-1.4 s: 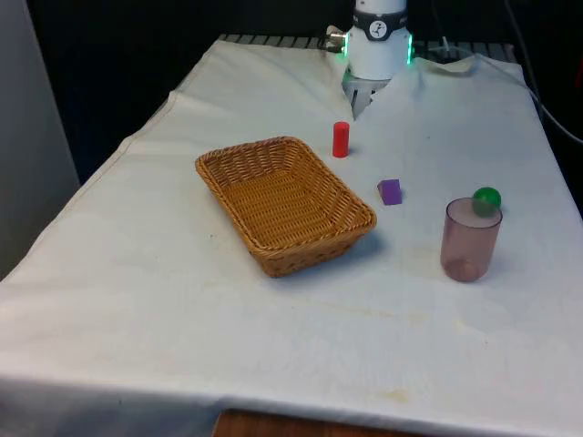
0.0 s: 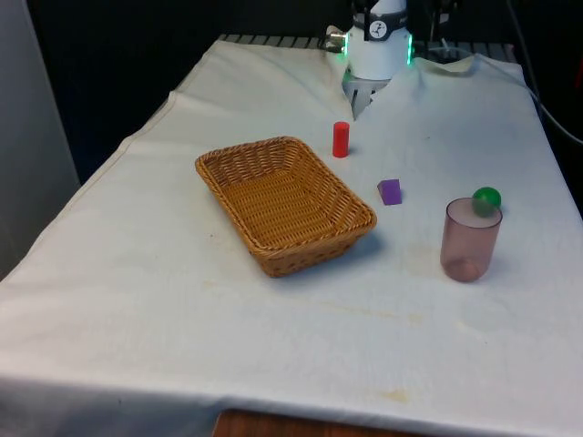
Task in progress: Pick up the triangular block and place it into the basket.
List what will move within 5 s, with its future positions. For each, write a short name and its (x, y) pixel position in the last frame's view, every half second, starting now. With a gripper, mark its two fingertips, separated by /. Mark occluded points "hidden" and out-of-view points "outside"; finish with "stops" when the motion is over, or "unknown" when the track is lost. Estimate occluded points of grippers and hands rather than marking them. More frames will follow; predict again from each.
purple triangular block: (390, 192) (390, 192) (390, 192) (390, 192) (390, 192) (390, 192) (390, 192) (390, 192) (386, 191) (390, 174) (390, 152)
black two-finger gripper: (366, 39)/(435, 40) (381, 48)/(448, 49) (387, 78)/(454, 79) (384, 108)/(448, 110) (373, 131)/(435, 133) (365, 153)/(424, 156) (362, 174)/(420, 177) (370, 192)/(403, 195) (375, 195)/(397, 196) (378, 176)/(401, 178) (377, 155)/(401, 157)

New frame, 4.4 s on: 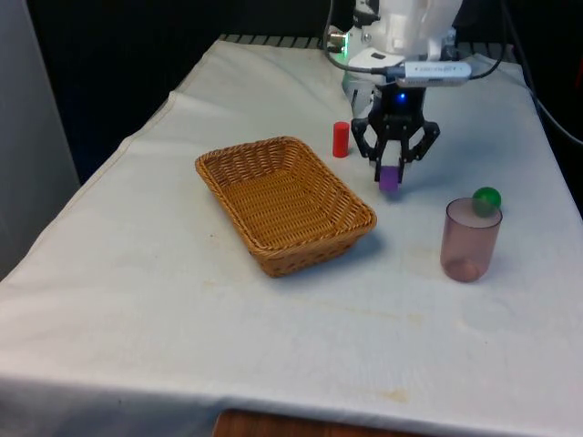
purple triangular block: (389, 178) (393, 155) (378, 141) (363, 128) (334, 128) (302, 145) (288, 167) (282, 187) (272, 195) (260, 200) (255, 208)
black two-finger gripper: (377, 180)/(400, 182) (380, 157)/(404, 159) (365, 145)/(390, 146) (350, 132)/(375, 134) (320, 131)/(345, 134) (289, 149)/(314, 152) (275, 170)/(301, 173) (269, 188)/(294, 192) (259, 196)/(298, 202) (251, 190)/(309, 198) (250, 178)/(313, 186)

